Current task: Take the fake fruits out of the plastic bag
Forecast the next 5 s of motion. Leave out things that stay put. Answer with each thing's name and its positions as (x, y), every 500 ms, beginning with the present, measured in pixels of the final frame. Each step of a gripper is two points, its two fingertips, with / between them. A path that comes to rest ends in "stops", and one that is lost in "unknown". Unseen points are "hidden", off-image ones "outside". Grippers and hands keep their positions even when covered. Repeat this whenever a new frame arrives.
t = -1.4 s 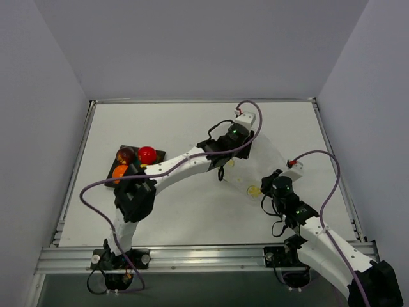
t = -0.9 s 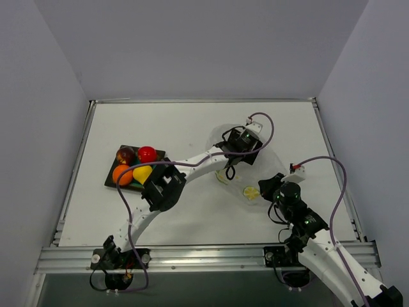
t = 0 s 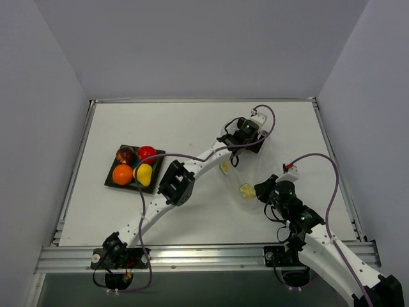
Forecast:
clear plastic bag with lemon print: (249, 165) (249, 161) (249, 152) (242, 153) (243, 154) (243, 153) (243, 153) (243, 152) (243, 152) (243, 152) (246, 155)
robot's left gripper: (246, 137)/(260, 144) (246, 140)/(260, 148) (239, 143)/(253, 153) (228, 157)/(241, 167) (207, 137)/(224, 145) (123, 165)/(140, 158) (123, 164)/(139, 155) (125, 164)/(141, 155) (125, 165)/(142, 156) (123, 161)/(143, 151) (147, 140)/(169, 136)
robot's right gripper: (255, 186)/(255, 186) (255, 186)/(255, 186) (259, 171)/(259, 171) (270, 159)/(270, 159) (272, 166)/(272, 166) (272, 165)/(272, 165) (270, 165)/(270, 165) (269, 165)/(269, 165) (269, 165)/(269, 165) (269, 165)/(269, 165) (274, 162)/(277, 163)

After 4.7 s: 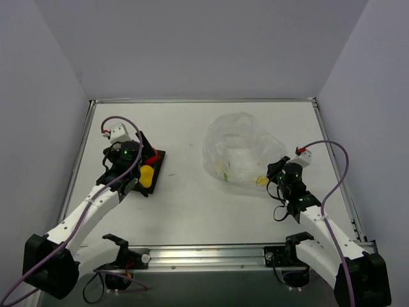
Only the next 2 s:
robot's left gripper: (126, 155)/(147, 145) (150, 137)/(173, 137) (134, 153)/(158, 160) (108, 156)/(134, 162) (106, 156)/(133, 162)
robot's right gripper: (269, 165)/(269, 165) (272, 154)/(286, 163) (289, 138)/(307, 150) (335, 140)/(353, 154) (324, 135)/(344, 150)

